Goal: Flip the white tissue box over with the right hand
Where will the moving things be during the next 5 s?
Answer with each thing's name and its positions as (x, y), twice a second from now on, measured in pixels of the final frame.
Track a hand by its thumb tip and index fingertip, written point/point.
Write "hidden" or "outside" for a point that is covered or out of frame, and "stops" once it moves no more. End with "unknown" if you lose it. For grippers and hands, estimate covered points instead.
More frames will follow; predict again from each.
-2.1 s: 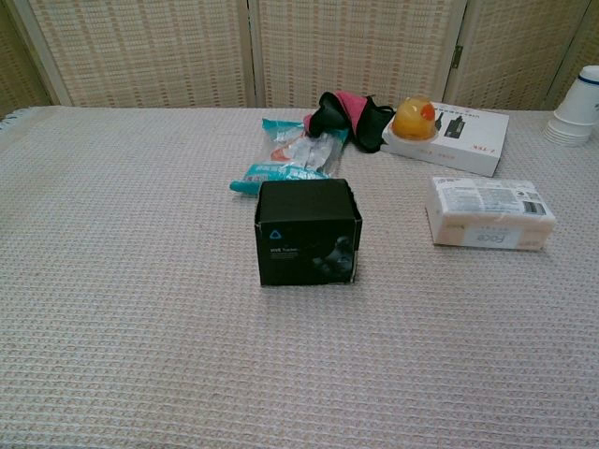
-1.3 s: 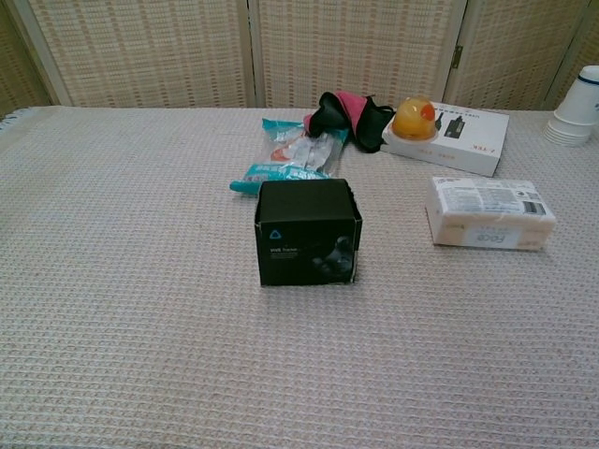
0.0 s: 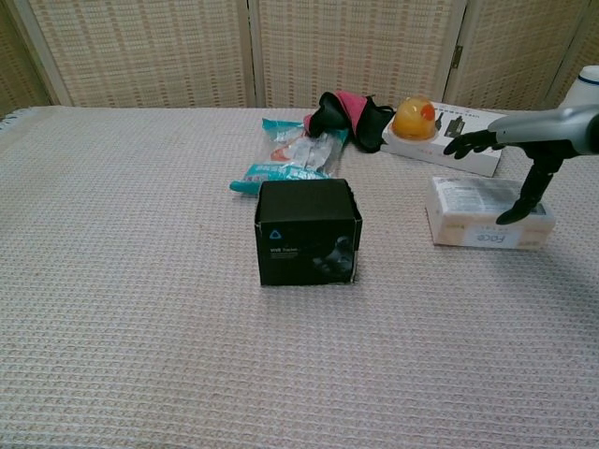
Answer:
white tissue pack: (490, 212) (490, 212) (490, 212) (492, 214) (480, 202) (472, 136) (486, 160) (481, 190) (495, 193) (503, 191) (504, 188)
right five-fingered robot hand: (498, 222)/(445, 152) (497, 225)/(456, 158) (480, 229)/(445, 167) (472, 228)/(446, 179) (459, 209)/(442, 162) (469, 129)/(469, 79) (491, 151)/(493, 106) (487, 188)/(490, 144) (506, 197)/(509, 149) (516, 201)/(521, 146) (519, 197)/(518, 129)

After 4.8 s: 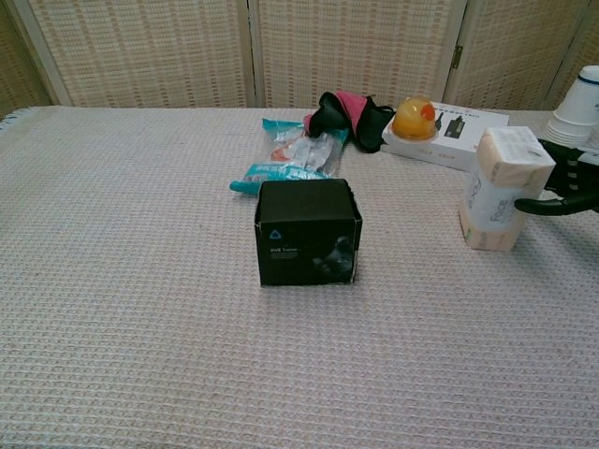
white tissue pack: (504, 188) (504, 188) (504, 188) (504, 188) (504, 188) (504, 188) (503, 188) (502, 185) (470, 145) (473, 136) (443, 180)
right five-fingered robot hand: (516, 204)/(522, 144) (523, 186)/(511, 107) (513, 138)/(511, 35) (525, 159)/(487, 80) (529, 162)/(489, 91) (533, 171)/(494, 107) (529, 176)/(493, 115) (525, 171)/(495, 124) (499, 137)/(482, 89) (512, 135)/(502, 96) (483, 183)/(474, 142)

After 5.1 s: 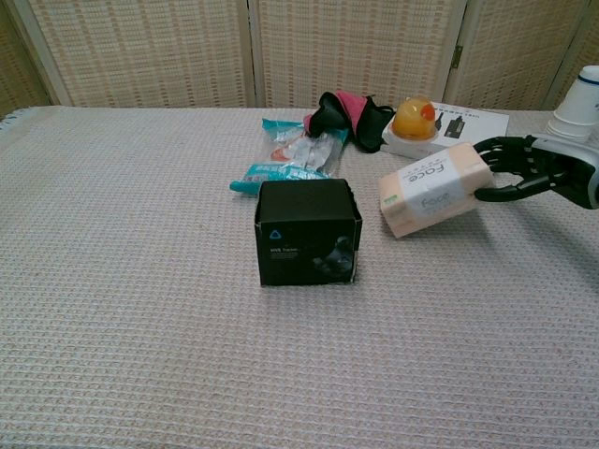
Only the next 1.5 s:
white tissue pack: (436, 190) (448, 196) (456, 206) (456, 206)
right five-fingered robot hand: (475, 194)/(467, 152) (488, 210)/(480, 157) (498, 228)/(475, 158) (523, 194)/(495, 94)

